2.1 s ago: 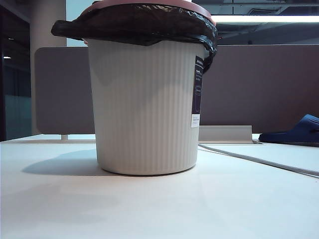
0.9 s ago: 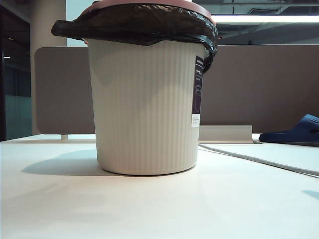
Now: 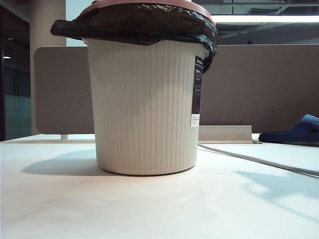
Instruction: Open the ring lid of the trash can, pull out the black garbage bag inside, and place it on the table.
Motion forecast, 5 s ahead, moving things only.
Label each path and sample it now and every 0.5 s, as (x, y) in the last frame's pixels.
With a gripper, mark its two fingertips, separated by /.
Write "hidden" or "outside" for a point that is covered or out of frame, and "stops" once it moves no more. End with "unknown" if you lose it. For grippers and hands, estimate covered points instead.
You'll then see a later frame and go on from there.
pink ring lid: (148, 21) (148, 21) (148, 21) (148, 21) (148, 21) (148, 20) (146, 15) (144, 5) (144, 5) (148, 21) (148, 21)
robot's right gripper: outside outside outside/(215, 6) outside/(215, 24) outside/(215, 24) outside/(212, 20) outside/(207, 6) outside outside outside outside/(207, 10)

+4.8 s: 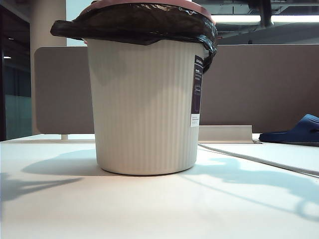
pink ring lid: (148, 21) (148, 22) (148, 22) (148, 22) (148, 22) (148, 22) (148, 22) (147, 22) (140, 22) (139, 19) (139, 10)
black garbage bag: (142, 30) (142, 30) (142, 30) (142, 30) (142, 30) (142, 30) (142, 30) (142, 30) (136, 31) stops
beige ribbed trash can: (147, 91) (147, 91) (147, 91) (147, 91) (147, 91) (147, 91) (147, 91) (146, 91) (140, 90) stops
robot's right gripper: outside/(206, 5) outside/(210, 16) outside/(216, 8) outside/(220, 18) (211, 0)/(220, 26) (210, 2)/(219, 28) outside/(217, 26) outside/(211, 25) outside/(202, 25) outside/(200, 16) outside

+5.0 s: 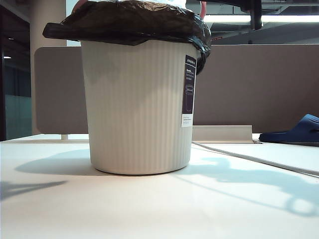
pink ring lid: (139, 9) (136, 3) (134, 1) (134, 1) (136, 3) (134, 1) (130, 0) (125, 0) (117, 0) (106, 0) (92, 3)

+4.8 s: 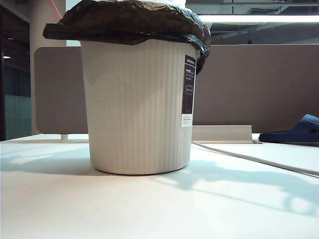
pink ring lid: (99, 0) (75, 10) (73, 11) stops
robot's left gripper: outside outside outside outside outside outside (40, 8)/outside (33, 37)/(56, 9) (23, 34)/outside (30, 35)/outside (47, 38)/outside
robot's right gripper: outside outside outside/(203, 1) outside outside outside outside outside outside stops

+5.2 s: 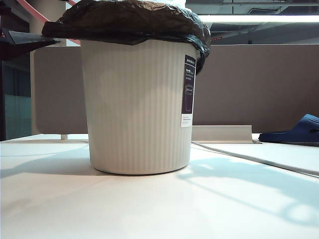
black garbage bag: (135, 28) (137, 25) (143, 21) (149, 19) (151, 17) stops
robot's left gripper: (62, 40)/outside (63, 14)/(63, 13) outside outside outside outside outside outside stops
robot's right gripper: outside outside/(236, 4) (220, 11)/(233, 20) (222, 31)/(244, 43) (221, 55)/(244, 66) (232, 50)/(250, 68) (226, 32)/(230, 58) (218, 38)/(218, 63) (206, 41)/(206, 64) (199, 41)/(200, 63) (198, 44)/(198, 60)

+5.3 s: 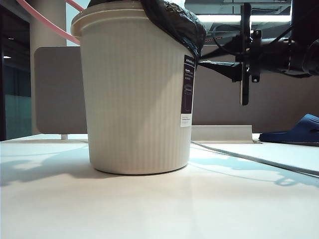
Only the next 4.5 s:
black garbage bag: (152, 17) (151, 17) (151, 17) (151, 16) (153, 15) (157, 13) (158, 7) (158, 2) stops
robot's right gripper: (197, 60)/(197, 64) (197, 64)/(197, 65) (197, 51)/(198, 77) (196, 48)/(196, 69) (196, 57)/(196, 59) (217, 48)/(217, 49) (220, 25)/(220, 25) outside outside outside/(218, 20)

